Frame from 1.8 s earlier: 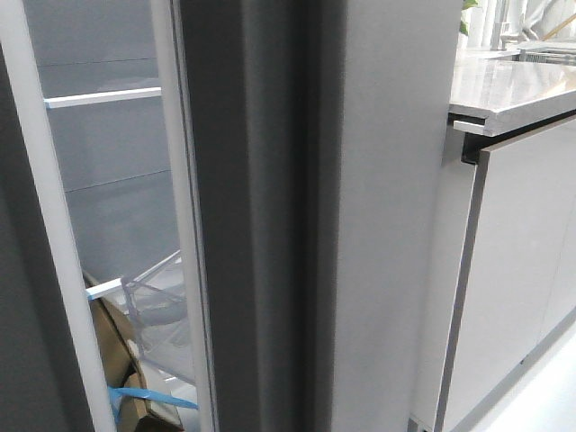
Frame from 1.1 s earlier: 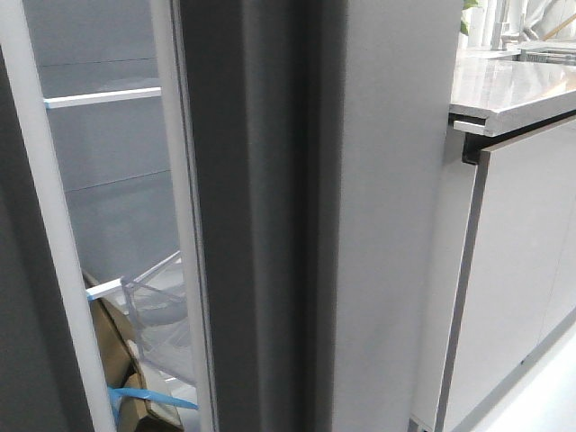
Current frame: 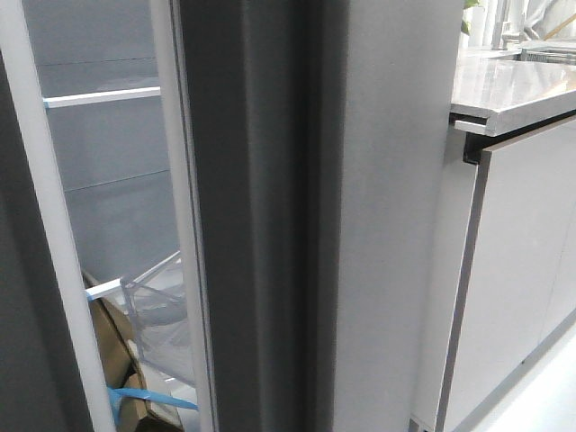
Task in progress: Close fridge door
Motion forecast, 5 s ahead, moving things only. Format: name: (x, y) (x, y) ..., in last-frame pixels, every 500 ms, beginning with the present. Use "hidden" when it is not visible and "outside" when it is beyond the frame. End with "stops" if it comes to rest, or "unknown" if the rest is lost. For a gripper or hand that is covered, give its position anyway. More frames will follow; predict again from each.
dark grey fridge door: (304, 216) (304, 216) (304, 216) (297, 215) (268, 212) (245, 211) (236, 211) stops

